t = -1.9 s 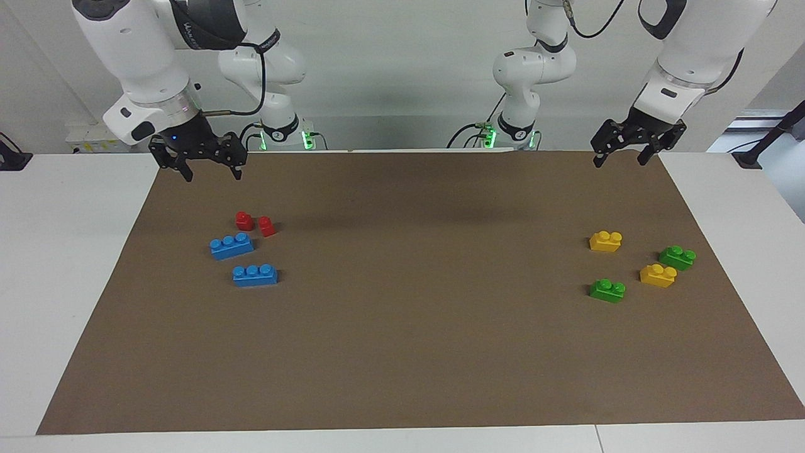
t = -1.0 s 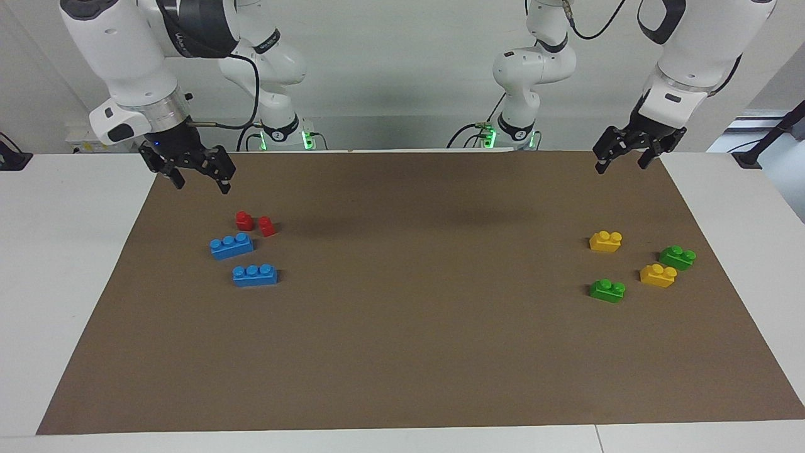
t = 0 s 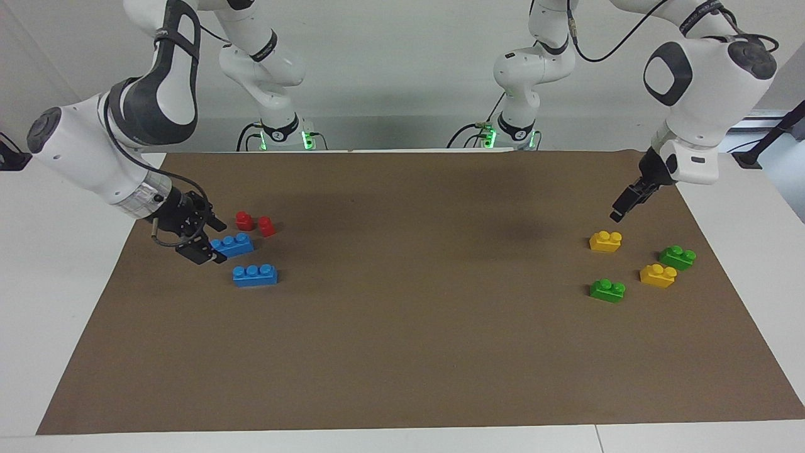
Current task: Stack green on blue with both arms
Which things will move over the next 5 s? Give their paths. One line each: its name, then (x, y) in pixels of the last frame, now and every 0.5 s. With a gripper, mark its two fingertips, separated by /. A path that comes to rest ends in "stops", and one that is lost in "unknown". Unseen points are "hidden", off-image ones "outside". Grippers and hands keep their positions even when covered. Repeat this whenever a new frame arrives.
blue toy brick: (255, 276) (255, 276) (255, 276) (255, 276) (255, 276) (254, 276) (254, 276) (330, 266) (421, 247) (436, 248) (437, 255)
green toy brick: (608, 291) (608, 291) (608, 291) (608, 291) (608, 291) (606, 291) (606, 292) (602, 286) (580, 261) (546, 237) (499, 234)
robot's left gripper: (620, 239)/(636, 217) (630, 278)/(631, 250) (620, 295)/(619, 265) (623, 306)/(620, 276) (622, 308)/(619, 279) (617, 306)/(616, 284) (617, 302)/(616, 291) (616, 299)/(615, 289) (593, 270)/(592, 259) (564, 244)/(561, 232) (508, 242)/(505, 231)
robot's right gripper: (225, 240)/(223, 270) (233, 256)/(232, 286) (243, 257)/(242, 287) (247, 263)/(244, 291) (250, 269)/(248, 291) (248, 274)/(247, 287) (248, 277)/(248, 288) (321, 270)/(323, 282) (414, 244)/(415, 256) (429, 245)/(430, 256) (425, 255)/(426, 265)

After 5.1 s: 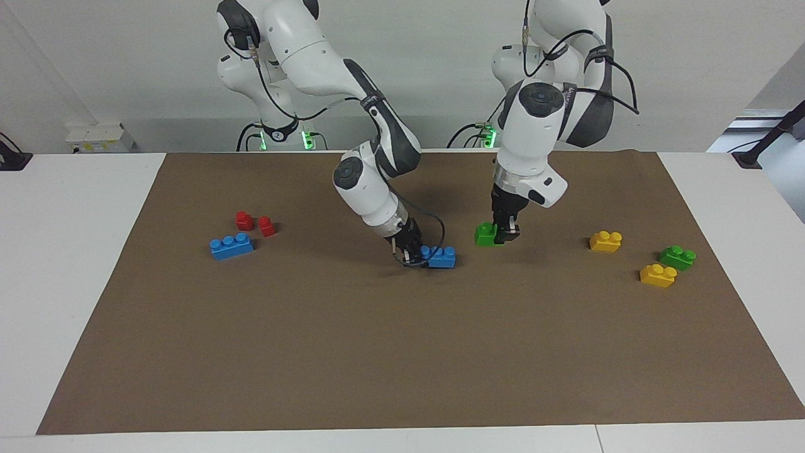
green toy brick: (488, 234) (452, 233) (444, 238) (442, 244) stops
robot's left gripper: (497, 243)/(494, 233) (461, 243)/(459, 233) (452, 249)/(450, 240) (450, 251)/(449, 242) (450, 257)/(449, 248) (461, 264)/(458, 244) (511, 261)/(502, 235) (560, 261)/(556, 232) (601, 256)/(608, 227) (613, 227)/(640, 207) (603, 196)/(642, 188)
robot's right gripper: (427, 255)/(427, 266) (425, 256)/(426, 266) (425, 256)/(426, 266) (425, 256)/(425, 266) (425, 256)/(426, 266) (425, 256)/(425, 267) (405, 256)/(403, 284) (348, 256)/(350, 288) (267, 228)/(286, 251) (214, 187)/(255, 190) (201, 182)/(244, 182)

